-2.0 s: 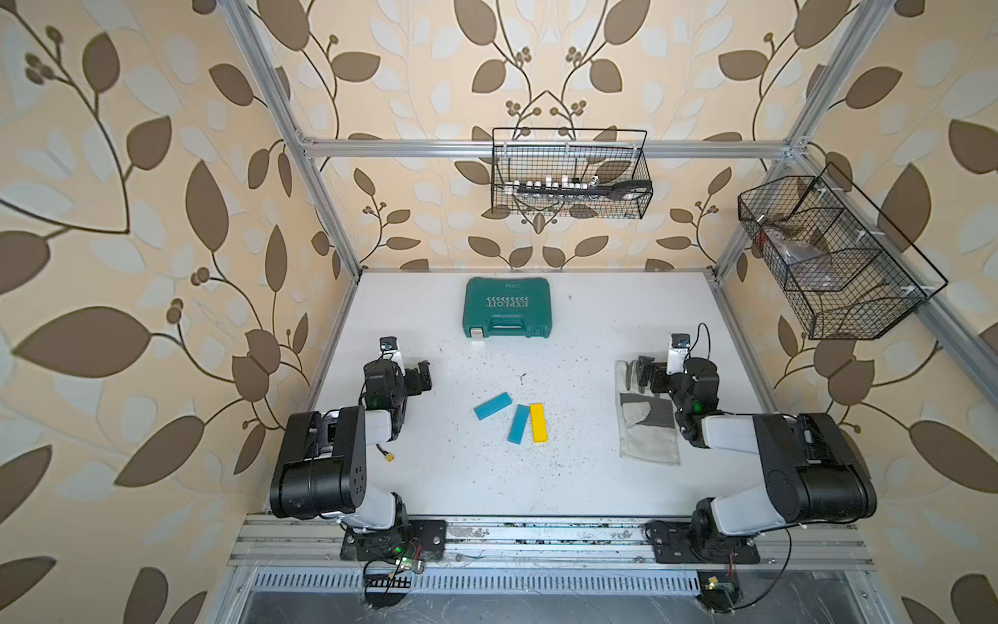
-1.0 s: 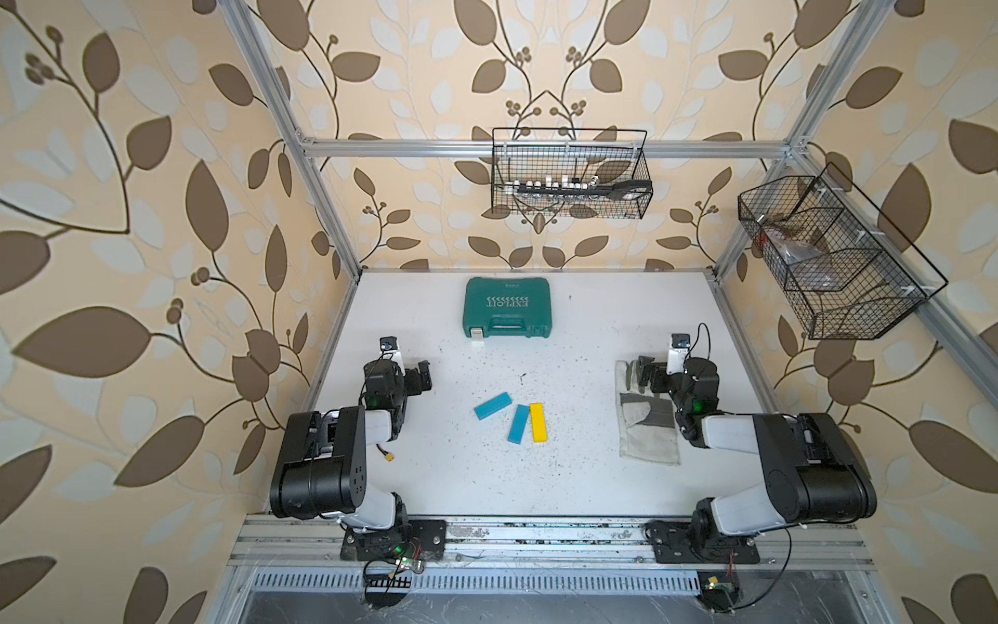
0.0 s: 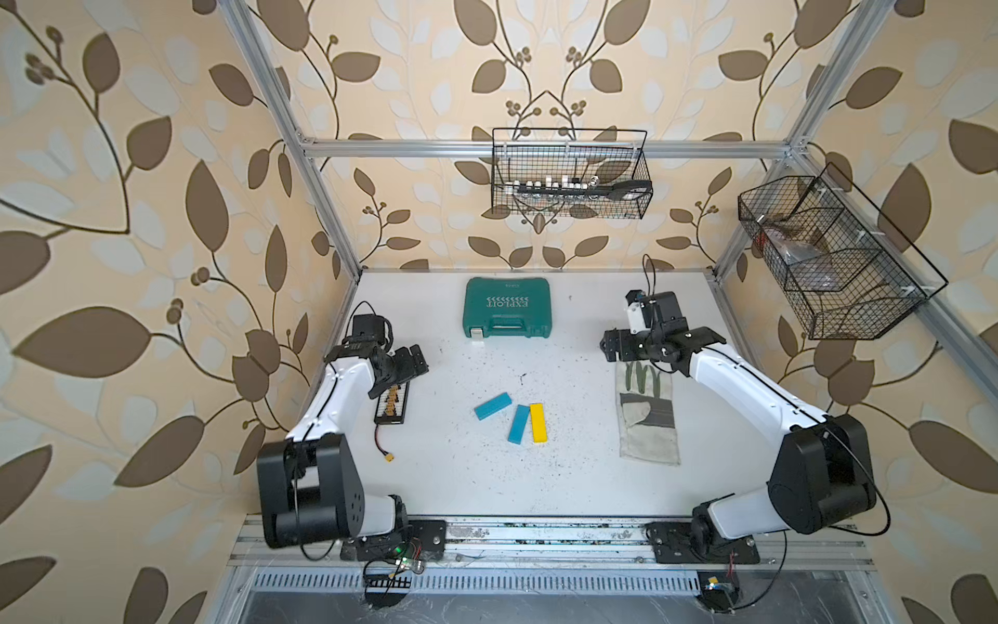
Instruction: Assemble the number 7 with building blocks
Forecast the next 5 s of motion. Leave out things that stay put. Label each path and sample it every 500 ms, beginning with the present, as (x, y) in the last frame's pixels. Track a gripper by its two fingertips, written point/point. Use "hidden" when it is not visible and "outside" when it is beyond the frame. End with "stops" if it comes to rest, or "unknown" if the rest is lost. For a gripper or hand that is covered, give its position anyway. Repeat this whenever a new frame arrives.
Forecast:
teal rectangular block: (493, 406) (493, 406) (493, 406) (493, 406) (493, 406) (497, 398) (518, 377) (524, 371) (527, 368) (527, 368) hidden
robot's left gripper: (387, 384)/(423, 365) (388, 398)/(422, 379) (448, 392)/(478, 381) (472, 394)/(498, 399) (483, 402)/(503, 413) (496, 394)/(505, 401) (519, 372)/(524, 382) (526, 364)/(529, 374) (522, 342)/(532, 376) (464, 328)/(500, 344) (425, 362)/(466, 364)
robot's right gripper: (602, 344)/(636, 342) (577, 362)/(607, 358) (557, 381)/(582, 370) (575, 381)/(604, 371) (594, 380)/(624, 374) (601, 382)/(632, 376) (602, 384)/(633, 380) (601, 390)/(632, 387) (601, 392)/(632, 389) (536, 411)/(559, 398) (504, 438)/(527, 429)

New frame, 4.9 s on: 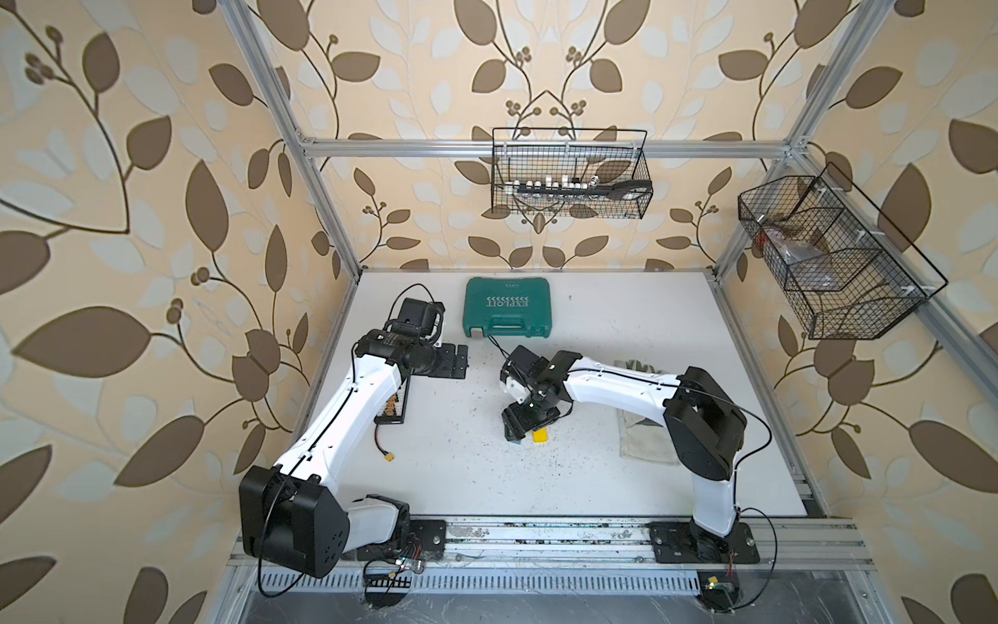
teal rectangular block: (518, 423) (516, 423) (518, 417) (532, 407) (530, 402) (540, 398) (541, 399) (542, 399) (546, 395) stops
robot's right gripper: (507, 438)/(529, 427) (502, 434)/(525, 426) (504, 423)/(524, 418) (518, 413)/(540, 410) (515, 406)/(537, 404) (528, 402)/(551, 402) (531, 394)/(557, 396) (532, 396)/(550, 398) (539, 393)/(551, 395) stops

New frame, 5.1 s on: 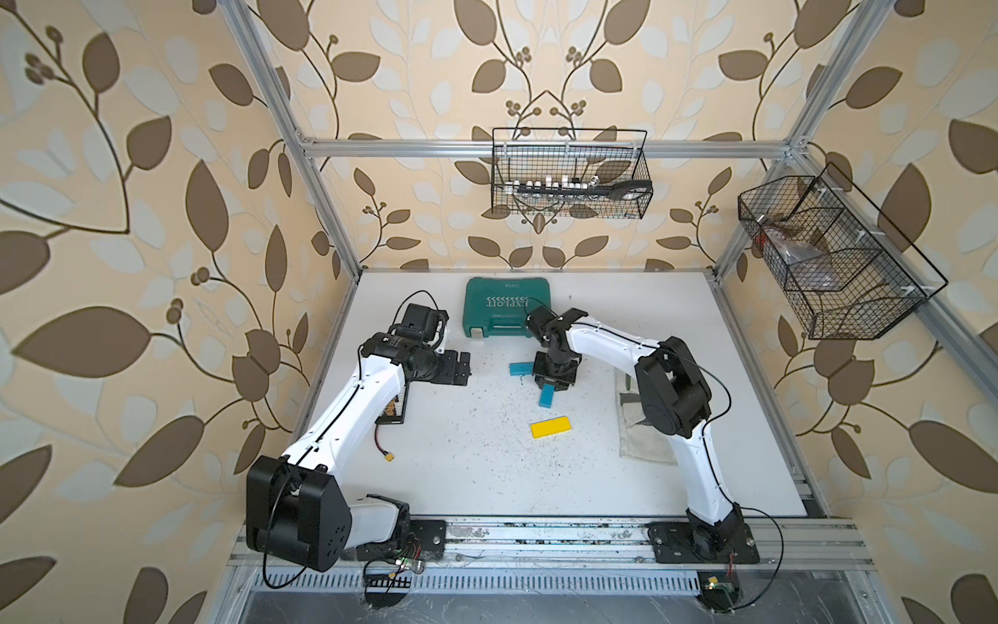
robot's left gripper: (428, 370)/(468, 372) (428, 370)/(468, 372) (428, 372)/(468, 375) (427, 377)/(467, 380) (430, 381)/(469, 383) (430, 382)/(470, 385) (429, 389)/(469, 391) stops
robot's right gripper: (541, 386)/(555, 389) (541, 387)/(553, 390) (536, 383)/(551, 387) (531, 388)/(563, 397) (537, 425)/(570, 437) (536, 423)/(564, 438) (539, 422)/(558, 431) (542, 425)/(566, 436) (553, 427)/(578, 438) (550, 424)/(574, 434) (555, 429)/(568, 433)

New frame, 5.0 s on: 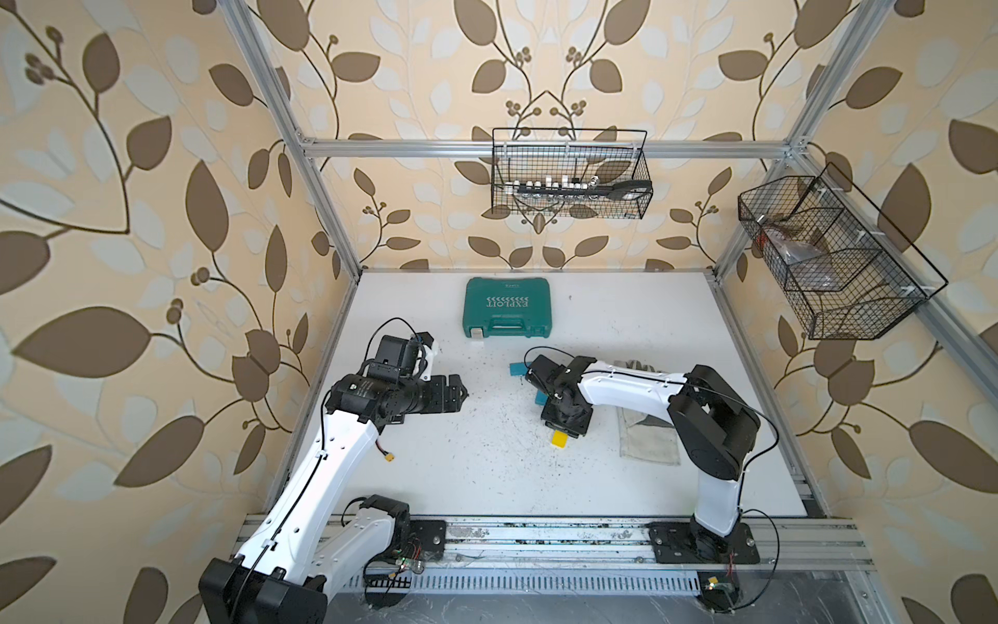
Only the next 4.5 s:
yellow rectangular block: (563, 429) (548, 446) (542, 439) (538, 428) stops
robot's left gripper: (427, 396)/(465, 393) (427, 396)/(465, 393) (424, 392)/(463, 390) (423, 391)/(462, 389) (420, 391)/(460, 389) (420, 391)/(459, 389) (417, 364)/(458, 361) (381, 369)/(416, 358) (385, 368)/(419, 360) (389, 367)/(425, 362)
robot's right gripper: (556, 428)/(568, 433) (539, 446)/(551, 450) (534, 438)/(547, 441) (532, 426)/(546, 429) (531, 423)/(546, 427) (520, 418)/(548, 427) (571, 335)/(604, 351) (656, 358)/(692, 366) (649, 358)/(685, 361) (637, 361)/(673, 358)

